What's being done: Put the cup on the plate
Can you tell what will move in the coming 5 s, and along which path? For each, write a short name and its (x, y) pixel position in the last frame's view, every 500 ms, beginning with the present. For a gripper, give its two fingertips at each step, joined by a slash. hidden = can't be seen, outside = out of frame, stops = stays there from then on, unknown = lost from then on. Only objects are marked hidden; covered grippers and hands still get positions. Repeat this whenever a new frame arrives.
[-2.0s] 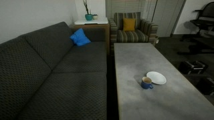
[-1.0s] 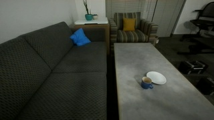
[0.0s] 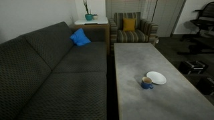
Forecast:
black robot gripper: outside outside outside (173, 45)/(194, 42) (165, 53)/(184, 50) (163, 55)/(181, 51) (159, 59)/(176, 55) (156, 63)/(171, 60) (156, 68)/(170, 65) (156, 74)/(169, 70) (146, 73)/(158, 70)

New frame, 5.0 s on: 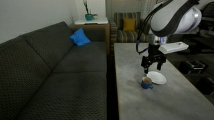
black robot gripper: (146, 73)/(158, 70) (141, 79)/(153, 76) (144, 82)/(155, 78) (147, 85)/(158, 81) (149, 89)/(160, 84) (146, 94)/(157, 89) (145, 90)/(156, 85) (146, 84)/(157, 80) (148, 84)/(159, 79) (148, 85)/(159, 80) (148, 85)/(159, 81)

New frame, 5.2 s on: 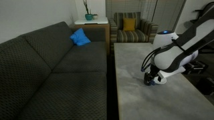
blue cup: (149, 80) (149, 80) (149, 80) (149, 80) (149, 80) (149, 80) (148, 79) (147, 79) (146, 78) (151, 75) (156, 71)
black robot gripper: (148, 85)/(159, 81) (150, 86)/(158, 83) (151, 86)/(157, 84) (151, 86)/(157, 84) (152, 86)/(156, 84) (153, 86)/(155, 85) (152, 85)/(154, 84) (150, 84)/(152, 83) (150, 83)/(152, 82) (155, 79)/(157, 79) (159, 76)/(161, 75)

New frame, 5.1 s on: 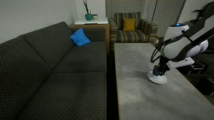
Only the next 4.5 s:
blue cup: (157, 71) (158, 72) (158, 73) (159, 74) (160, 75) (160, 75) stops
black robot gripper: (160, 75)/(163, 75) (161, 77)/(163, 76) (161, 78)/(163, 77) (162, 79)/(164, 78) (162, 80)/(164, 79) (162, 80)/(164, 79) (162, 81)/(164, 80) (162, 81)/(166, 81) (158, 80)/(169, 80) (155, 79)/(168, 79)

